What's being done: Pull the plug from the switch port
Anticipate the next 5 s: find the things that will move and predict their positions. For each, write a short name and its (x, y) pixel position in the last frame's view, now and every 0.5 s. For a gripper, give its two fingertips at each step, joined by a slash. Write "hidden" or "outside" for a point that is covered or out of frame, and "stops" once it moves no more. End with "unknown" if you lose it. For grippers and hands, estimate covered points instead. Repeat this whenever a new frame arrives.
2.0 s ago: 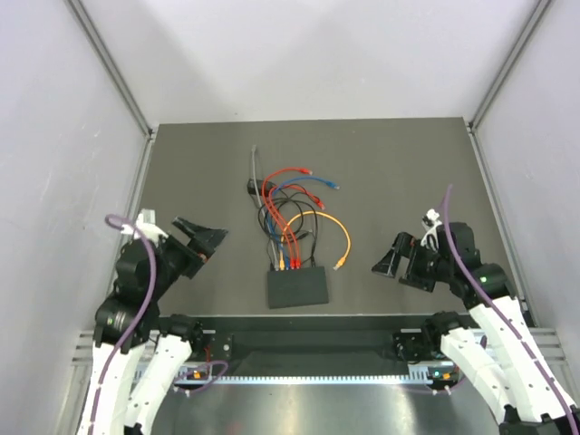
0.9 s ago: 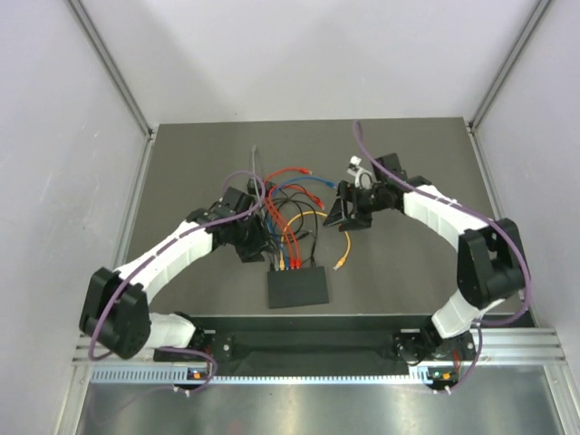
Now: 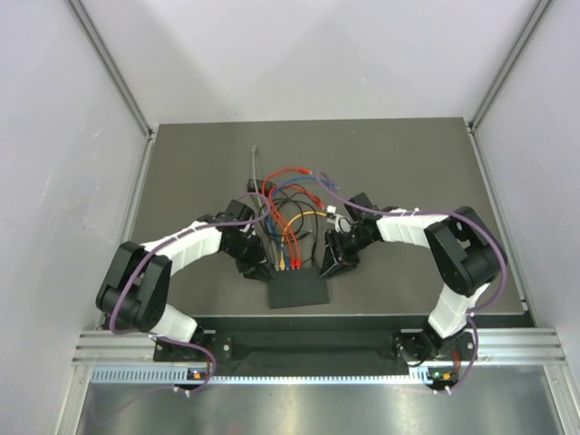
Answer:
robot's left gripper: (268, 279)/(274, 276) (269, 280)/(275, 277) (266, 274)/(271, 272) (271, 253)/(277, 251) (293, 267)/(295, 266) (286, 283)/(287, 282) (289, 285)/(290, 284) stops
robot's right gripper: (320, 275)/(327, 276) (320, 281)/(323, 282) (314, 287)/(323, 289) (323, 257)/(335, 258) (320, 259)/(325, 260) (317, 263)/(321, 265) (315, 263)/(319, 265) (315, 266)/(318, 268) (314, 267)/(316, 269) (314, 268)/(314, 268) (314, 258)/(314, 258)

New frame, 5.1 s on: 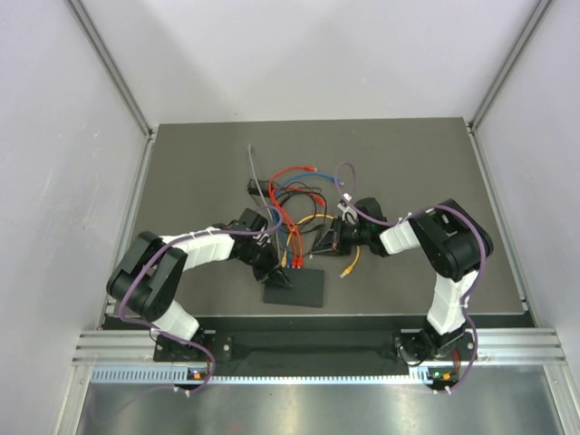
black ethernet cable: (301, 216) (306, 207) (340, 202) (366, 162) (426, 145) (453, 165) (440, 162) stops
robot's left gripper: (291, 286)/(291, 286) (290, 286)/(290, 285) (286, 281)/(287, 280) (286, 271)/(288, 270) (284, 274)/(286, 273) (281, 272)/(284, 272) (274, 257)/(278, 256) (270, 261)/(275, 260) (270, 276)/(274, 274) (271, 279)/(275, 277) (275, 281)/(278, 278)
robot's right gripper: (313, 251)/(313, 251) (320, 236)/(320, 236) (364, 223)/(364, 223) (394, 152)/(394, 152) (423, 134)/(423, 134) (429, 135)/(429, 135) (423, 158)/(425, 162) (423, 178)/(444, 198) (323, 231)/(341, 233) (298, 243)/(316, 244) (299, 258)/(307, 259)

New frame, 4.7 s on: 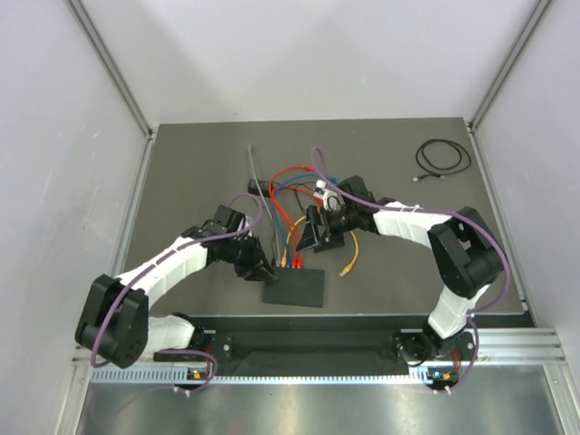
red ethernet cable: (296, 214) (296, 214) (296, 214) (296, 214) (296, 214) (296, 214) (295, 214) (294, 202) (299, 196) (296, 161) (308, 139)
robot's right gripper: (297, 250)/(313, 251) (299, 259)/(306, 260) (299, 263)/(305, 264) (299, 263)/(302, 264) (298, 265)/(300, 265) (299, 265)/(299, 265) (298, 265)/(298, 265) (297, 244)/(297, 244) (307, 239)/(307, 239) (310, 182)/(310, 182) (327, 120)/(327, 120)

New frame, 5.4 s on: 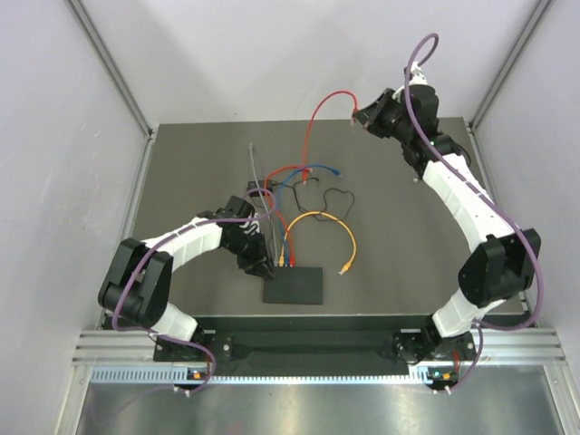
red ethernet cable: (322, 125) (313, 159) (306, 146) (299, 141) (293, 138) (289, 127) (296, 105) (398, 126) (437, 141) (441, 153) (442, 164)
robot's right gripper: (355, 116)/(355, 116) (328, 158)/(328, 158) (316, 139)/(316, 139) (313, 151)/(313, 151) (302, 134)/(302, 134) (296, 112)/(296, 112) (306, 109)/(306, 109) (419, 115)/(419, 115) (439, 144)/(439, 144) (459, 165)/(462, 176) (417, 176)/(435, 189)

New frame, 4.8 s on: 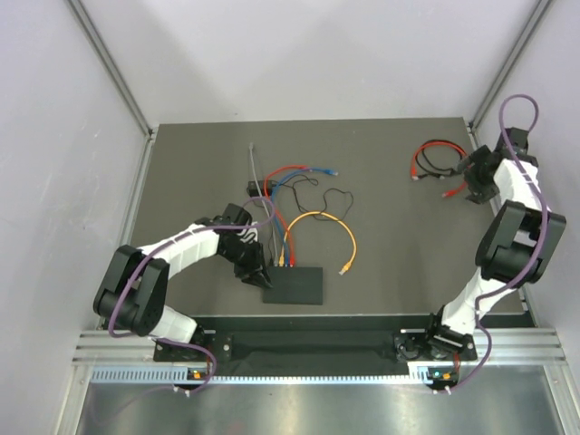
red ethernet cable: (283, 206) (283, 206) (283, 206) (283, 206) (283, 206) (283, 206) (281, 205) (279, 201) (281, 195) (285, 184) (286, 167)
robot's right gripper: (450, 177)/(465, 196) (325, 223)/(332, 224) (294, 253)/(303, 254) (288, 260)/(295, 261) (290, 264)/(293, 265) (292, 265)/(292, 265) (290, 265)/(291, 265) (293, 255)/(293, 255) (291, 250)/(291, 250) (296, 241)/(296, 241) (287, 207)/(287, 207)

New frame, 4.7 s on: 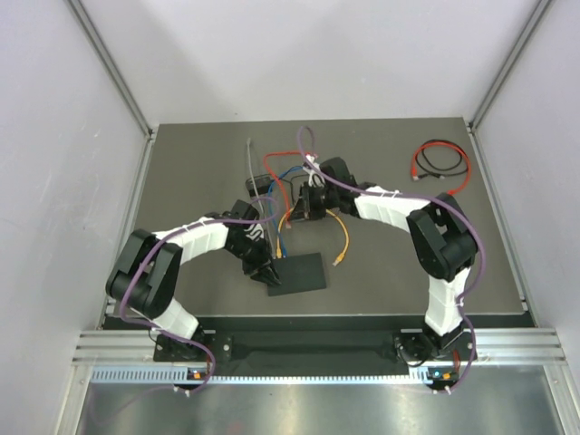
red ethernet cable: (284, 177) (287, 159) (340, 136) (396, 132) (435, 145) (440, 159) stops
robot's left gripper: (276, 283)/(280, 281) (270, 274)/(274, 272) (269, 271)/(273, 270) (271, 269)/(275, 268) (271, 269)/(274, 268) (271, 269)/(274, 268) (269, 272)/(273, 271) (268, 270)/(272, 269) (267, 269)/(271, 268) (266, 275)/(270, 274) (266, 276)/(270, 274)
robot's right gripper: (290, 220)/(290, 221) (294, 186)/(294, 186) (343, 139)/(343, 139) (410, 146)/(410, 146) (441, 164)/(441, 165) (447, 189)/(447, 189) (452, 188)/(458, 198) (389, 181)/(402, 189) (319, 226)/(321, 227) (317, 240)/(318, 240) (317, 257)/(318, 257)

